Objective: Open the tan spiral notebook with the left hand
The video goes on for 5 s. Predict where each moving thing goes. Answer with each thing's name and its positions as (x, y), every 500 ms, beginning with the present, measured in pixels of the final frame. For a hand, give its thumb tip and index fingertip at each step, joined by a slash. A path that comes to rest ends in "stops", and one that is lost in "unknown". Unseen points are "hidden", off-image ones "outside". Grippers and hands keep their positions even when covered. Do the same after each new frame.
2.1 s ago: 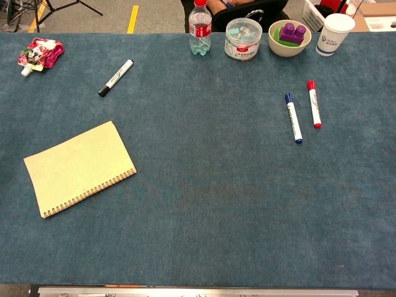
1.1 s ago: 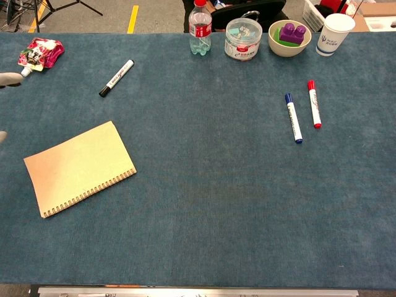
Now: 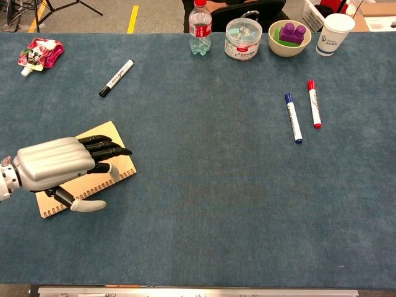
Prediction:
tan spiral notebook: (79, 168) (79, 168) (78, 167) (70, 161) (67, 157) (67, 157) (67, 157) (69, 158) (77, 161) (83, 163) (83, 163)
left robot hand: (105, 204)/(117, 179) (118, 207)/(126, 182) (119, 204)/(125, 181) (115, 178)/(118, 157) (101, 151)/(102, 130) (52, 141)/(50, 127) (20, 159)/(7, 155) (27, 171)/(16, 167) (36, 182)/(24, 179) (48, 171)/(41, 165) (80, 149)/(85, 135)

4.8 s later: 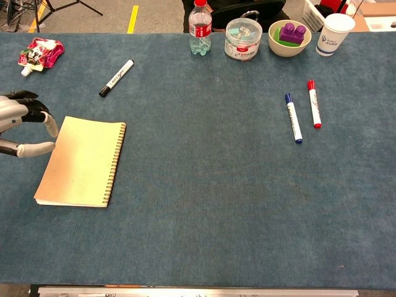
tan spiral notebook: (83, 163) (83, 163) (83, 163) (83, 163) (72, 166) (65, 168) stops
left robot hand: (54, 145)/(55, 136) (119, 153)/(131, 134) (135, 155)/(141, 139) (125, 155)/(126, 140) (103, 149)/(106, 131) (67, 147)/(85, 122) (27, 158)/(65, 126) (17, 173)/(53, 144) (15, 176)/(48, 147) (17, 179)/(49, 145) (30, 181)/(60, 147)

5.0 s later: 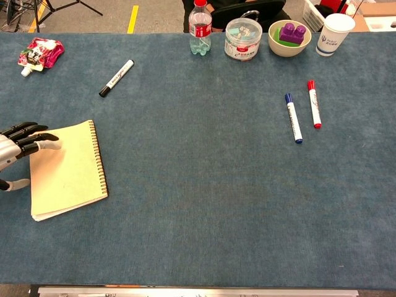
tan spiral notebook: (65, 168) (75, 165) (96, 156) (97, 155) (70, 157) (48, 158) (41, 158) (52, 157) (69, 159) (77, 161) (78, 161)
left robot hand: (30, 181)/(60, 147) (43, 179)/(73, 145) (63, 166)/(88, 144) (63, 157)/(85, 150) (37, 148)/(56, 148) (23, 142)/(36, 146) (49, 138)/(59, 141) (88, 141)/(100, 144) (116, 149)/(145, 149) (132, 150)/(174, 141) (90, 124)/(127, 97)

